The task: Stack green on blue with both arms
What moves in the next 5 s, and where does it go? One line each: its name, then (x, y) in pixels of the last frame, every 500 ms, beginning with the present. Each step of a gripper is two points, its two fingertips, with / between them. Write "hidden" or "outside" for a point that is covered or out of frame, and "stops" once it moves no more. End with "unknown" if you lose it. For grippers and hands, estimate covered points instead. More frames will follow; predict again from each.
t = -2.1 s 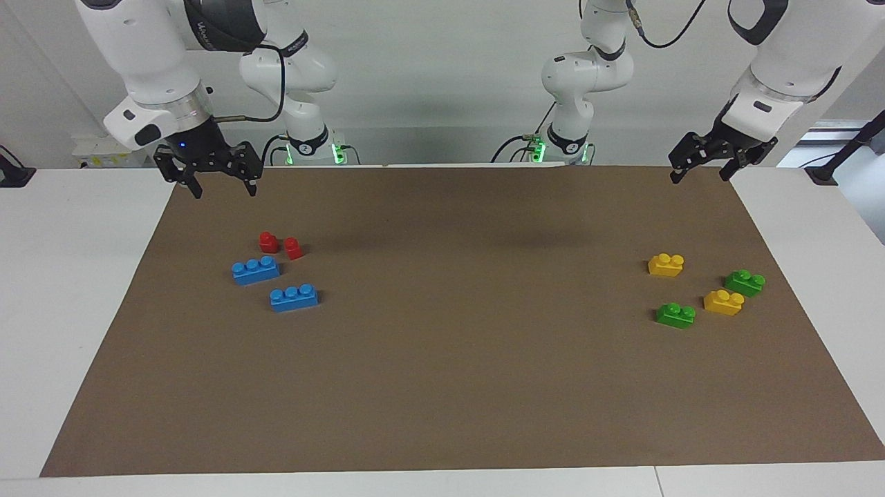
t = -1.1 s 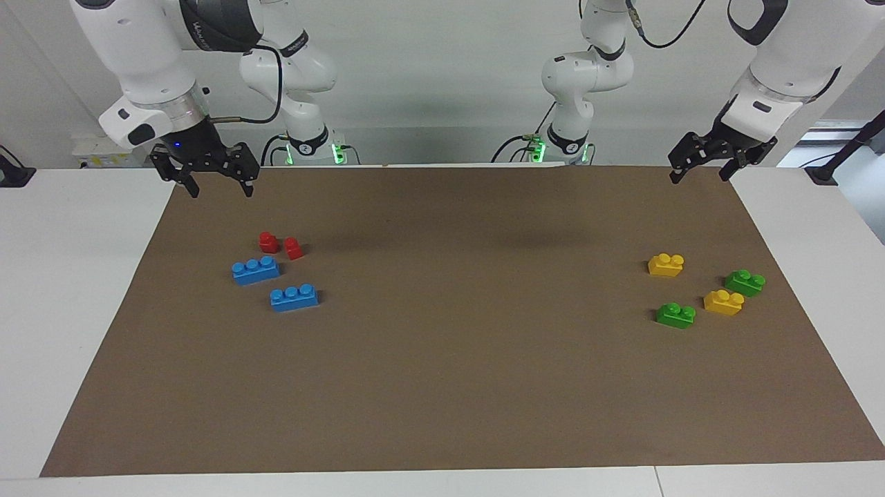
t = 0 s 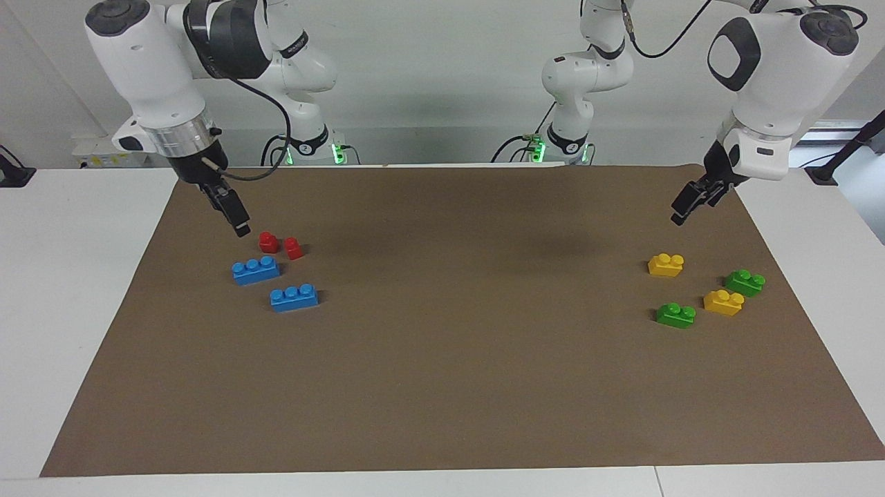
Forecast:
long blue brick: (293, 298) (293, 298) (293, 298) (293, 298) (293, 298) (293, 298) (293, 298) (312, 297) (355, 292) (443, 277) (476, 267)
green brick: (675, 316) (675, 316) (675, 316) (675, 316) (675, 316) (675, 316) (675, 316) (675, 316) (675, 316) (676, 315) (664, 301)
robot's left gripper: (680, 220)/(711, 203) (688, 249)/(708, 225) (702, 278)/(713, 250) (707, 304)/(708, 272) (698, 322)/(697, 289) (703, 334)/(697, 300) (689, 332)/(682, 299) (688, 332)/(682, 299) (686, 330)/(681, 305) (687, 326)/(685, 314) (678, 311)/(675, 299)
robot's right gripper: (221, 208)/(244, 232) (245, 237)/(250, 270) (264, 266)/(268, 300) (269, 277)/(275, 311) (272, 281)/(278, 314) (278, 285)/(282, 317) (283, 293)/(285, 314) (284, 302)/(285, 314) (346, 289)/(347, 301) (432, 271)/(432, 284) (463, 264)/(463, 275)

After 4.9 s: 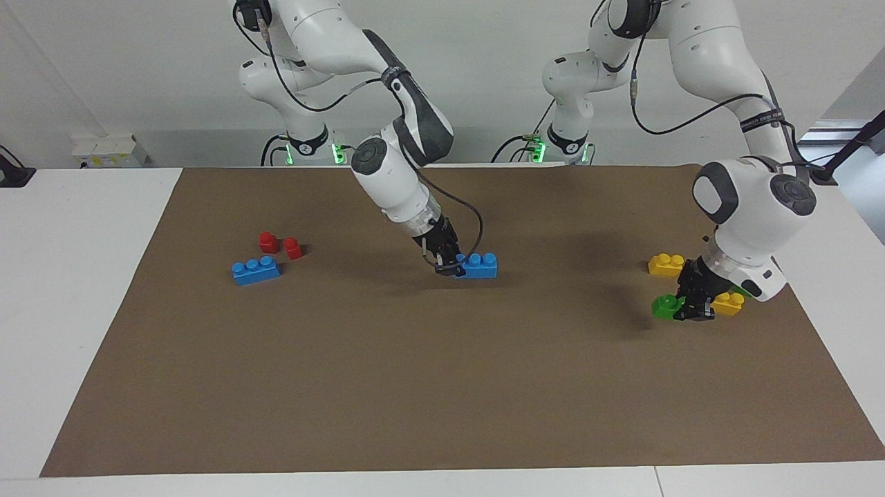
green brick: (669, 306) (620, 275) (549, 259) (497, 249) (483, 250) (481, 252) (483, 256) (483, 259) (483, 264) stops
robot's left gripper: (681, 317)/(678, 305) (627, 286)/(624, 273) (557, 270)/(555, 257) (504, 261)/(502, 249) (496, 261)/(494, 251) (492, 263)/(491, 252) (494, 266)/(493, 256) (494, 269)/(493, 259) (493, 273)/(492, 263) (510, 286)/(505, 260) (533, 280)/(528, 252)
robot's right gripper: (462, 263)/(463, 274) (463, 268)/(462, 279) (464, 270)/(463, 281) (468, 268)/(468, 279) (468, 268)/(468, 279) (468, 268)/(468, 279) (468, 268)/(468, 279) (468, 268)/(468, 279) (468, 269)/(467, 280) (460, 270)/(458, 288) (448, 268)/(447, 297)

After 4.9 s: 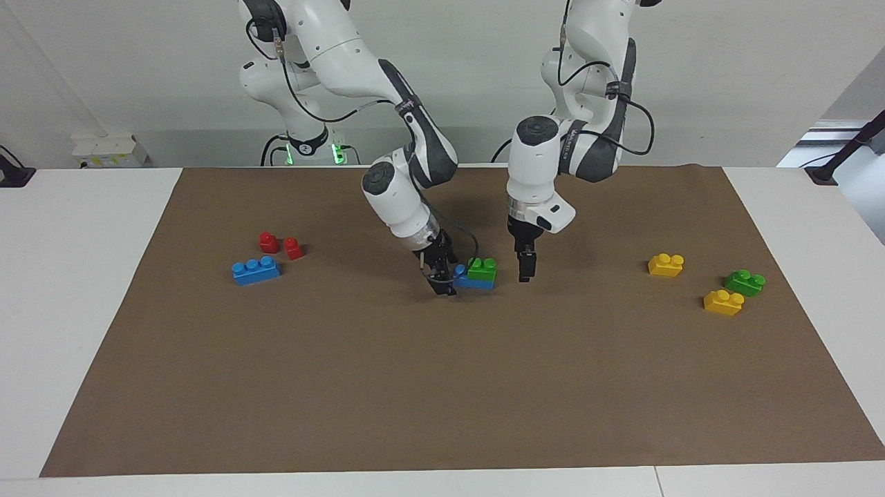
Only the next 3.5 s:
robot's left gripper: (524, 282)/(518, 254) (561, 275)/(557, 245) (597, 271)/(605, 240) (637, 265)/(661, 240) (651, 243)/(688, 229) (653, 208)/(697, 202) (650, 189)/(694, 185) (657, 188)/(700, 185)
robot's right gripper: (456, 264)/(454, 294) (411, 273)/(418, 302) (328, 265)/(349, 288) (275, 233)/(313, 242) (229, 202)/(278, 199) (215, 206)/(266, 203) stops

